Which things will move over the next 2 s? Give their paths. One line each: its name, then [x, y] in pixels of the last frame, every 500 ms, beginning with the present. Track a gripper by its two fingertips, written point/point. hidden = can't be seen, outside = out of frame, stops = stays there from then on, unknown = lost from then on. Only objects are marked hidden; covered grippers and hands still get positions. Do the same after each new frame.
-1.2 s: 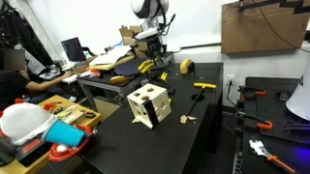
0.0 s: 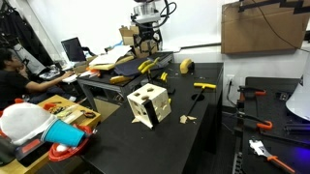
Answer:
gripper: [157, 50]/[142, 53] [160, 45]/[145, 48] [165, 46]/[152, 51] [172, 46]/[161, 54] [175, 39]/[165, 48]

